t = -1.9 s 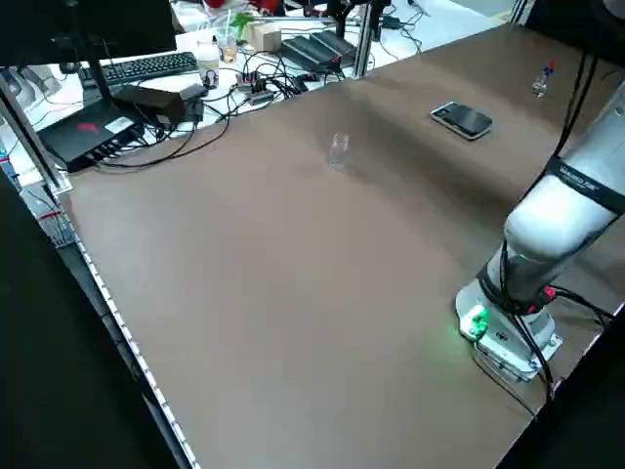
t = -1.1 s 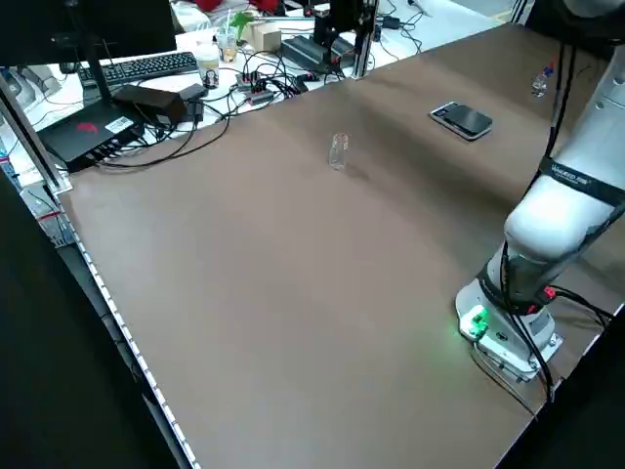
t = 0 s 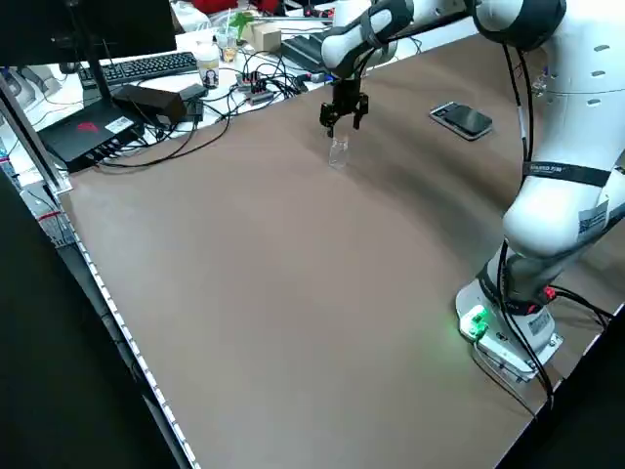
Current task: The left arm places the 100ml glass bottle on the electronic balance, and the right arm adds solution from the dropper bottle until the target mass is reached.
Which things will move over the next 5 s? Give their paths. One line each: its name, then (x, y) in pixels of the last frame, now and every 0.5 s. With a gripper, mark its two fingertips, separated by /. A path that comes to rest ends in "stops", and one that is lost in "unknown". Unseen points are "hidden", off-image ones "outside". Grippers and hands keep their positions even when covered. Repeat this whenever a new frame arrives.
clear glass bottle: (338, 151) (339, 151) (339, 151) (341, 150) (364, 134) (387, 118) (411, 103) (443, 101) (460, 101) (464, 105) (468, 107)
left gripper: (330, 136)/(356, 128) (332, 139)/(354, 132) (333, 142)/(351, 137) (336, 143)/(350, 140) (359, 127)/(372, 123) (382, 111)/(395, 106) (407, 96)/(418, 91) (442, 94)/(450, 89) (461, 94)/(467, 89) (466, 96)/(472, 92) (468, 95)/(475, 91)

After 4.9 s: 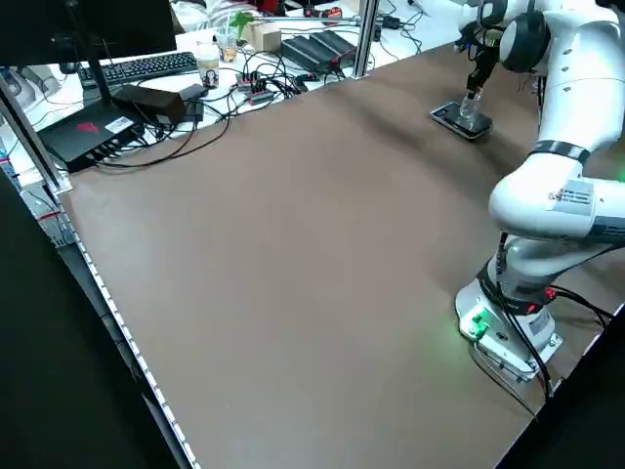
dropper with red bulb: hidden hidden hidden hidden hidden hidden (549, 70) (553, 58) (556, 47) (551, 40) (545, 33)
left gripper: (470, 98)/(477, 94) (457, 80)/(467, 71) (444, 62)/(457, 48) (406, 36)/(426, 28) (380, 32)/(404, 26) (362, 39)/(389, 34) (344, 46)/(374, 41) (344, 43)/(375, 39) (344, 40)/(375, 38) (342, 35)/(374, 33) (340, 31)/(372, 29)
right gripper: outside outside outside outside outside outside (554, 55)/(561, 59) (557, 43)/(564, 47) (560, 31)/(567, 35) (555, 24)/(562, 28) (550, 17)/(557, 21)

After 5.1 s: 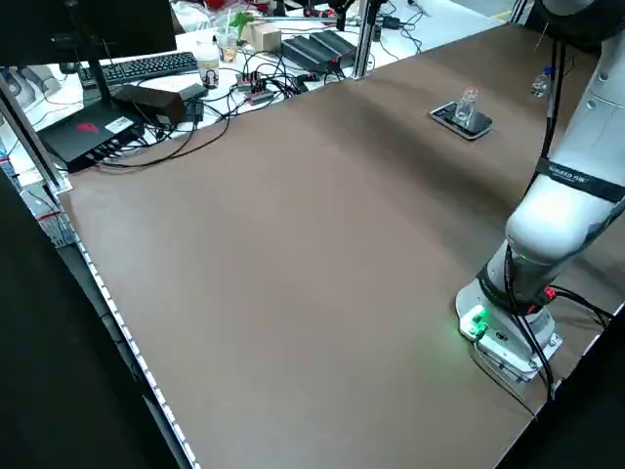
dropper with red bulb: (544, 31) (535, 29) (525, 29) (511, 41) (497, 54) (487, 64) (484, 70) (483, 71) (483, 73) (482, 72) (486, 66)
left gripper: (340, 30)/(372, 27) (338, 27)/(370, 24) (337, 23)/(369, 20) (339, 21)/(372, 18) (342, 18)/(374, 16) (343, 17)/(375, 15) (344, 20)/(376, 18) (343, 22)/(376, 20) (343, 24)/(375, 22) stops
right gripper: (549, 16)/(556, 20) (539, 15)/(546, 19) (529, 15)/(535, 19) (515, 28)/(521, 32) (501, 41)/(507, 44) (491, 51)/(497, 54) (487, 56)/(494, 59) (486, 58)/(493, 61) (486, 61)/(493, 63) (485, 60)/(492, 63) (489, 53)/(496, 56)

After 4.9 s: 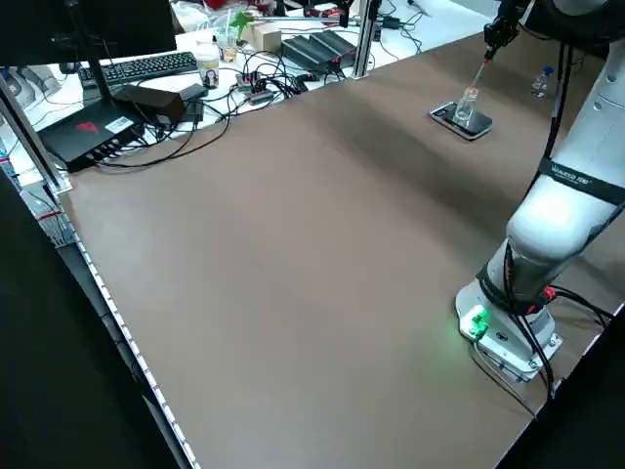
dropper with red bulb: (481, 70) (499, 55) (517, 40) (536, 31) (555, 35) (557, 46) (555, 56) (553, 62) stops
right gripper: (484, 58)/(491, 61) (502, 42)/(509, 45) (520, 26)/(526, 29) (538, 17)/(544, 20) (557, 20)/(563, 23) (558, 34)/(565, 36) (557, 42)/(564, 45) stops

